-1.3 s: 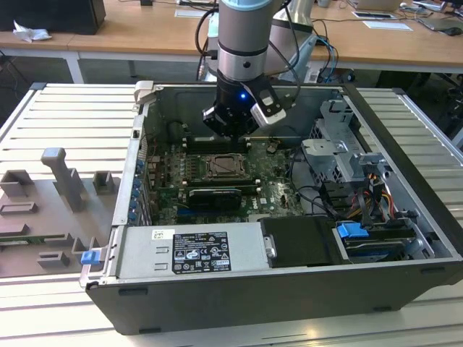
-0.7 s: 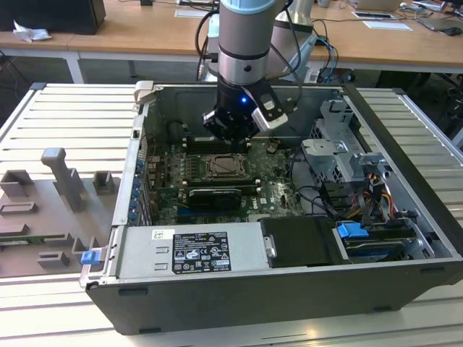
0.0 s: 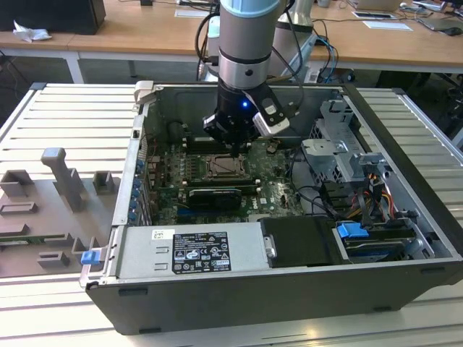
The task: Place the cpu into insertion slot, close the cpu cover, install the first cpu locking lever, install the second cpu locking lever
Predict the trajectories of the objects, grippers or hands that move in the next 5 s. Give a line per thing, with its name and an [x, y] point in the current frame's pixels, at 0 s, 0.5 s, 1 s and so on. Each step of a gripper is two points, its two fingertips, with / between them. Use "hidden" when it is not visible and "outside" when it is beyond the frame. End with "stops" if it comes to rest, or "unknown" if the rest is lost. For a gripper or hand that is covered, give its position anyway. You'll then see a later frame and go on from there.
gripper: [235, 157]/[235, 157] [235, 160]/[235, 160] [236, 165]/[235, 165] [234, 168]/[234, 168] [231, 169]/[231, 169] [225, 168]/[225, 168] [220, 168]/[220, 168] [219, 171]/[219, 171] stops

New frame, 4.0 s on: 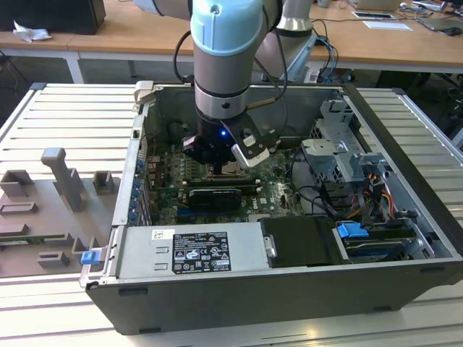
gripper: [218, 173]/[218, 173] [218, 173]/[218, 173] [218, 174]/[218, 174] [217, 175]/[217, 175] [213, 175]/[213, 175] [212, 178]/[211, 178] [209, 180]/[209, 180] [207, 180]/[207, 180] [206, 179]/[205, 179] stops

